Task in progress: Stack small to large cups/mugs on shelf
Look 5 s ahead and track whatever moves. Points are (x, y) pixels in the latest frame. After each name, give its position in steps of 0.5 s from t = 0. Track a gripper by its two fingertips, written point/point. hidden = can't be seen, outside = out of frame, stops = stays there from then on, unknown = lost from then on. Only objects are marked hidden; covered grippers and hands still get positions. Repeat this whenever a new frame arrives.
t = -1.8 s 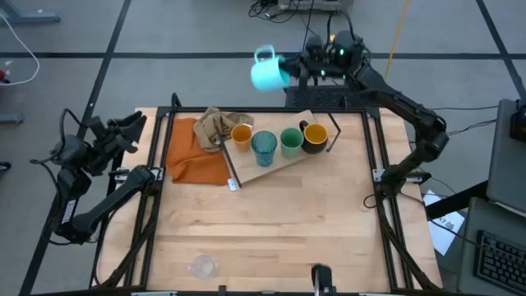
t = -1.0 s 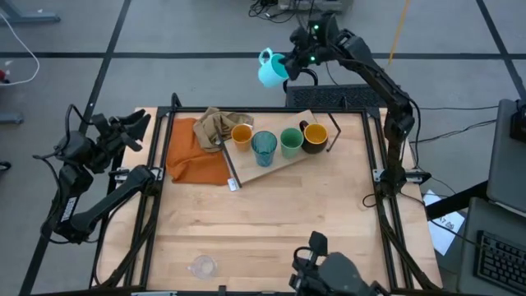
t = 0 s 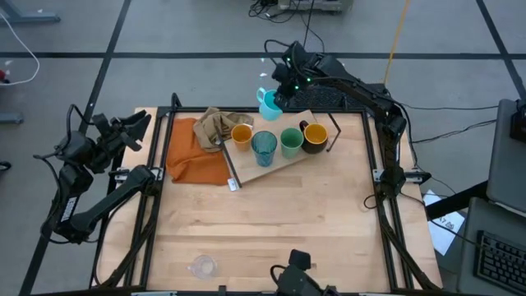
light blue mug: (270, 104) (270, 113) (270, 117) (270, 122) (270, 124) (269, 126) (269, 128) (268, 128) (266, 131) stops
robot's right gripper: (274, 95)/(274, 95) (274, 103)/(274, 103) (269, 109)/(269, 109) (272, 115)/(272, 115) (271, 118)/(271, 118) (272, 118)/(272, 118) (270, 120)/(271, 118) (269, 120)/(270, 118) (266, 119)/(267, 118) (264, 123)/(265, 121) (263, 111)/(266, 105)

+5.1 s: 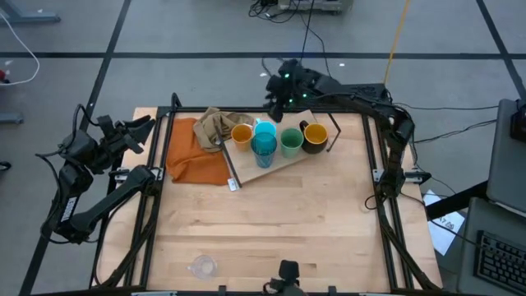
robot's left gripper: (151, 116)/(155, 120) (148, 112)/(152, 117) (169, 139)/(164, 144) (179, 127)/(173, 134) (191, 168)/(190, 176) (186, 210)/(187, 220) (190, 238)/(195, 249) (186, 253)/(194, 264) (194, 256)/(202, 266) stops
robot's right gripper: (262, 106)/(265, 99) (280, 84)/(283, 76) (294, 117)/(293, 108) (291, 120)/(290, 112) (293, 116)/(291, 108) (295, 105)/(295, 97) (296, 103)/(295, 95) (297, 108)/(295, 100) (303, 107)/(301, 98) stops

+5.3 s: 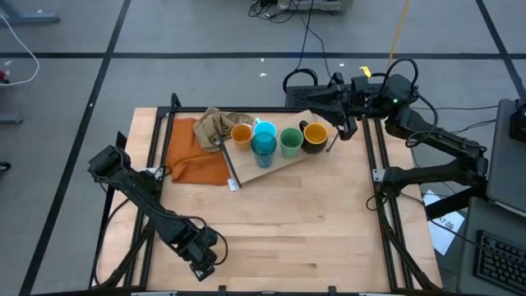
clear plastic cup: hidden (203, 271) (213, 247) (225, 217) (237, 190) (249, 176) (260, 170) (266, 192) (266, 207) (264, 214) (265, 218)
robot's left gripper: (196, 260)/(201, 267) (199, 262)/(199, 263) (207, 237)/(207, 237) (221, 189)/(221, 189) (231, 178)/(231, 178) (241, 158)/(241, 158) (249, 160)/(249, 160) (257, 184)/(257, 184) (261, 189)/(261, 189) (260, 201)/(260, 201) (261, 203)/(261, 203)
robot's right gripper: (311, 105)/(309, 97) (311, 109)/(308, 100) (320, 122)/(318, 113) (327, 155)/(322, 140) (309, 157)/(304, 136) (311, 159)/(308, 138) (312, 159)/(309, 138) (314, 165)/(311, 146) (295, 181)/(291, 163) (280, 186)/(275, 171) (273, 192)/(267, 177)

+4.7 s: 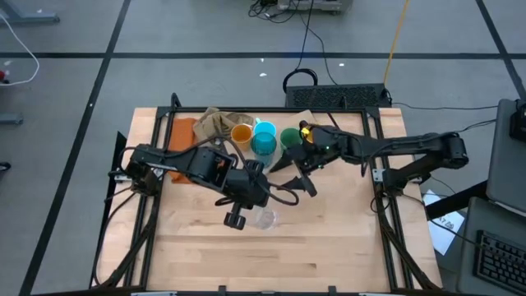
robot's left gripper: (259, 201)/(259, 201) (262, 202)/(262, 202) (269, 200)/(269, 200) (272, 196)/(272, 196) stops
robot's right gripper: (277, 188)/(270, 172) (276, 195)/(268, 181) (279, 192)/(271, 178) (280, 193)/(270, 180) (278, 195)/(266, 183) (273, 197)/(261, 186) (273, 198)/(261, 187) (273, 203)/(260, 194) (274, 205)/(263, 197) (272, 205)/(267, 202) (270, 204)/(268, 203)

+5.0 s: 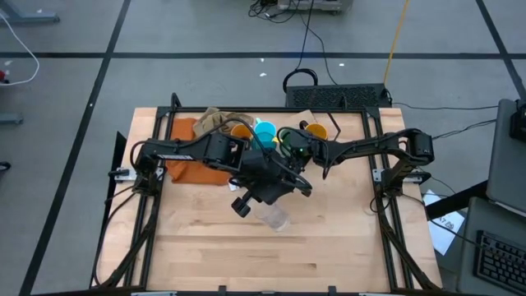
clear plastic cup: (273, 215) (272, 215) (277, 212) (282, 206) (284, 189) (286, 172) (288, 140) (289, 92) (287, 72) (296, 86) (294, 94)
robot's left gripper: (275, 196)/(275, 196) (274, 194)/(274, 194) (276, 190)/(275, 192) (276, 186)/(274, 190) (275, 175)/(273, 180) (247, 125)/(248, 131) (213, 101)/(216, 106) (205, 107)/(208, 111) (189, 95)/(192, 100) (189, 85)/(193, 89) (197, 86)/(201, 89)
robot's right gripper: (270, 204)/(268, 203) (266, 201)/(266, 201) (265, 200)/(265, 200) (265, 200)/(265, 200) (265, 198)/(265, 198) (267, 168)/(267, 168) (281, 123)/(281, 123) (291, 71)/(291, 71) (294, 52)/(294, 52) (300, 70)/(300, 70) (289, 83)/(289, 83)

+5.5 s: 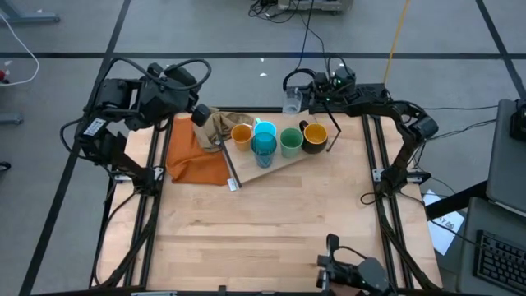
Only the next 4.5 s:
clear plastic cup: (293, 102) (292, 104) (296, 101) (301, 90) (295, 93) (293, 97) (290, 103) (292, 106) stops
robot's right gripper: (293, 90)/(293, 90) (292, 92)/(292, 92) (294, 83)/(294, 83) (294, 77)/(294, 77) (288, 81)/(288, 81) (282, 87)/(282, 86) (281, 93)/(281, 93) (282, 95)/(282, 95) stops

